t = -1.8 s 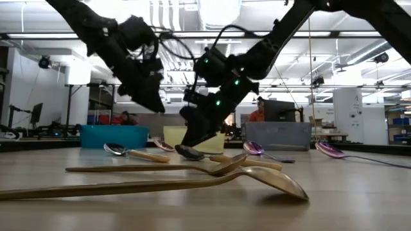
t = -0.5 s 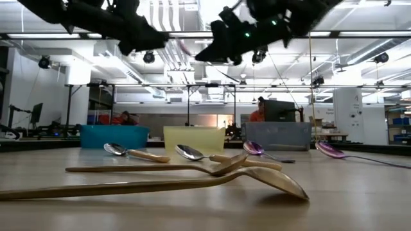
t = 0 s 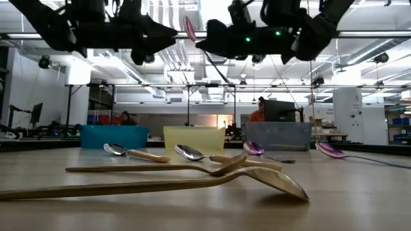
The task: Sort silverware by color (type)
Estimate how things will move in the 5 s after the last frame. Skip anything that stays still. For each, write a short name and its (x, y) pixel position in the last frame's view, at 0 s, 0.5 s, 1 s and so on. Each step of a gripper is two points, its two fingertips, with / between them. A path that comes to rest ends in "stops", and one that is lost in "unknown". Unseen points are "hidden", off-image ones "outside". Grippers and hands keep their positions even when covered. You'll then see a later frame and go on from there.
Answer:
iridescent purple spoon: (204, 50) (189, 51) (188, 53) (184, 60) (164, 96) (169, 93) (169, 90) (179, 82) (190, 79) stops
robot's left gripper: (175, 41)/(177, 34) (186, 43)/(187, 35) (185, 44)/(186, 43) (183, 51)/(183, 51) (169, 87)/(169, 87) (175, 77)/(175, 77) (174, 79)/(174, 79) (174, 77)/(175, 74) (176, 69)/(179, 66) (185, 74)/(189, 71) (198, 78)/(202, 74)
robot's right gripper: (198, 46)/(199, 46) (186, 48)/(186, 48) (186, 52)/(186, 52) (181, 65)/(186, 66) (176, 68)/(181, 69) (157, 62)/(163, 65) (159, 61)/(160, 62) (173, 53)/(173, 53) (199, 56)/(200, 56) (203, 57)/(203, 57) (202, 57)/(203, 57)

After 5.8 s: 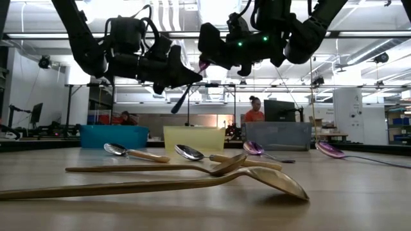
iridescent purple spoon: (193, 80) (183, 75) (160, 84) (129, 99) (107, 107) (108, 115) (111, 120) (112, 121) (107, 131) hidden hidden
robot's left gripper: (200, 78)/(200, 78) (191, 75)/(191, 75) (164, 87)/(164, 87) (126, 102)/(126, 102) (105, 113)/(105, 113) (107, 124)/(107, 124) (115, 127)/(115, 127) (117, 128)/(117, 128) (117, 128)/(118, 128) (125, 121)/(127, 121) (138, 111)/(140, 110)
robot's right gripper: (202, 58)/(203, 59) (201, 56)/(208, 60) (211, 60)/(219, 63) (232, 69)/(239, 68) (240, 85)/(247, 84) (242, 90)/(248, 89) (243, 94)/(249, 93) (243, 94)/(249, 93) (243, 95)/(249, 94) (241, 91)/(247, 91) (228, 77)/(235, 81)

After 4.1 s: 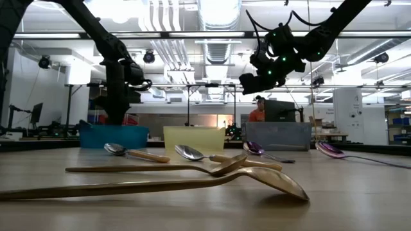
robot's left gripper: (117, 127)/(118, 127) (129, 118)/(132, 117) (140, 108)/(141, 107) (145, 101)/(146, 100) (148, 102)/(149, 100) (150, 98)/(150, 95) (136, 100)/(135, 97) (130, 97)/(127, 93) (120, 76)/(113, 71) (127, 74)/(122, 70) (128, 115)/(121, 111)
robot's right gripper: (243, 95)/(250, 94) (239, 89)/(245, 89) (226, 74)/(232, 79) (220, 65)/(226, 71) (205, 44)/(211, 52) (208, 65)/(216, 71) (254, 87)/(262, 90) (250, 60)/(254, 71) (254, 78)/(266, 88) (252, 90)/(263, 97) (258, 70)/(267, 80)

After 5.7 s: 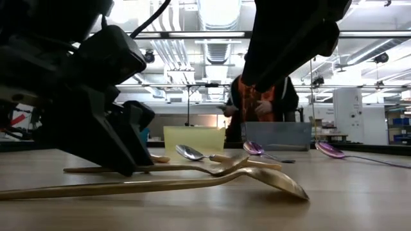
gold spoon: (168, 168) (168, 168) (173, 167) (163, 126) (166, 73) (171, 40) (168, 47) (166, 50) (170, 54) (176, 64) (178, 65)
robot's left gripper: (149, 168)/(135, 170) (158, 179)/(149, 184) (158, 183)/(158, 183) (156, 132)/(156, 132) (160, 59)/(160, 58) (174, 39)/(174, 39) (169, 47)/(169, 47) (163, 53)/(163, 53) (169, 55)/(169, 55) (178, 64)/(178, 64) (178, 64)/(178, 64)
robot's right gripper: (255, 68)/(265, 78) (250, 67)/(260, 77) (249, 70)/(260, 79) (239, 41)/(249, 52) (231, 4)/(240, 14) (226, 6)/(231, 7) (214, 44)/(216, 43) (200, 56)/(200, 57) (198, 60)/(201, 63) (187, 51)/(195, 61) (189, 51)/(197, 58)

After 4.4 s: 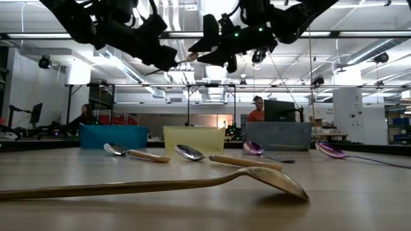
gold spoon: (175, 64) (177, 65) (184, 67) (192, 69) (199, 71) (207, 80) (206, 80) (198, 73) (190, 66) (183, 59) (175, 57)
robot's left gripper: (176, 64)/(176, 64) (178, 64)/(178, 64) (178, 64)/(178, 64) (181, 63)/(181, 63) (186, 63)/(188, 64) (185, 67)/(185, 64) (187, 83)/(187, 80) (198, 89)/(200, 85) (200, 84)/(200, 83) (195, 74)/(195, 74) (174, 76)/(174, 76)
robot's right gripper: (190, 51)/(196, 60) (189, 51)/(197, 59) (191, 53)/(195, 57) (190, 57)/(190, 57) (194, 63)/(195, 63) (202, 67)/(202, 67) (197, 62)/(197, 62) (190, 53)/(190, 53) (188, 48)/(189, 49) (184, 32)/(187, 34) (194, 48)/(200, 52)

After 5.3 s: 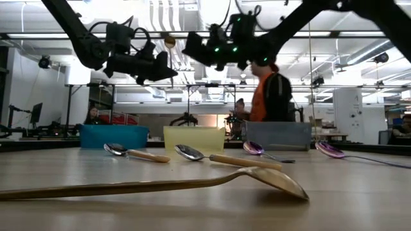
gold spoon: (171, 58) (170, 57) (169, 56) (173, 53) (184, 64) (192, 81) (196, 108) (193, 114) (192, 114) (193, 116) (195, 119)
robot's left gripper: (177, 74)/(177, 74) (177, 72)/(177, 72) (177, 72)/(177, 72) (180, 71)/(182, 69) (163, 55)/(164, 46) (150, 50)/(150, 42) (150, 46)/(154, 41) (141, 55)/(147, 54) (136, 55)/(143, 56) stops
robot's right gripper: (183, 53)/(190, 58) (172, 59)/(177, 62) (169, 60)/(169, 61) (169, 56)/(169, 56) (190, 65)/(190, 65) (192, 84)/(192, 84) (198, 113)/(199, 113) (193, 117)/(193, 117) (191, 115)/(191, 115) (192, 117)/(192, 117) (195, 122)/(195, 122)

